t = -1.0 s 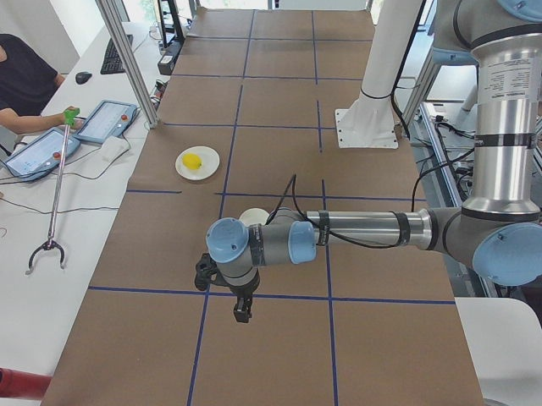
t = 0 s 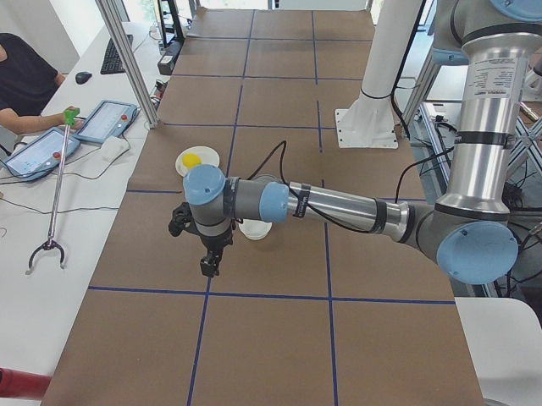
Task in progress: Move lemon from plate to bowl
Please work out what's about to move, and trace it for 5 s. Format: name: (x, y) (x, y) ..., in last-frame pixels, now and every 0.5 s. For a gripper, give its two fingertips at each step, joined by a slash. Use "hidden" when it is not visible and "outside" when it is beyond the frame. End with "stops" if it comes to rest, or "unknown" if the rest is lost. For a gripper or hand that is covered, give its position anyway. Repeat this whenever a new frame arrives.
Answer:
yellow lemon: (191, 161) (191, 161) (191, 161) (191, 161) (191, 161) (191, 160) (189, 158) (187, 156) (193, 158) (223, 177) (239, 195)
black robot gripper: (207, 276)/(213, 271) (205, 223)/(209, 219) (202, 172)/(206, 168) (196, 170)/(199, 166) (190, 168)/(192, 164) (186, 166)/(188, 163) (185, 166)/(188, 162) (184, 165)/(187, 161) (191, 169)/(194, 164) (222, 188)/(224, 183) (239, 204)/(241, 198)

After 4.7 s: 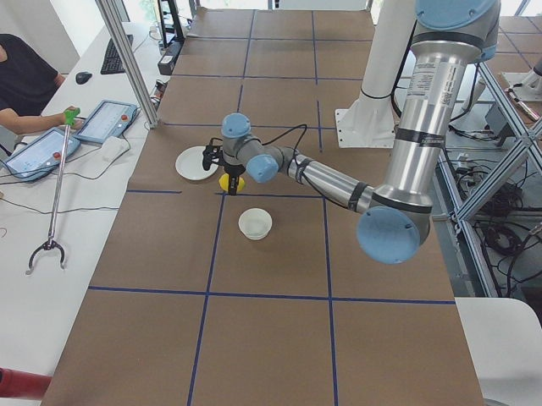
yellow lemon: (232, 183) (243, 201) (253, 219) (258, 227) (256, 223) hidden hidden hidden hidden hidden hidden
black robot gripper: (232, 195)/(234, 189) (242, 208)/(244, 203) (252, 222)/(254, 217) (253, 229)/(255, 224) (243, 228)/(246, 223) (242, 249)/(245, 244) (243, 277)/(246, 272) (245, 300)/(247, 294) (248, 304)/(250, 298) stops

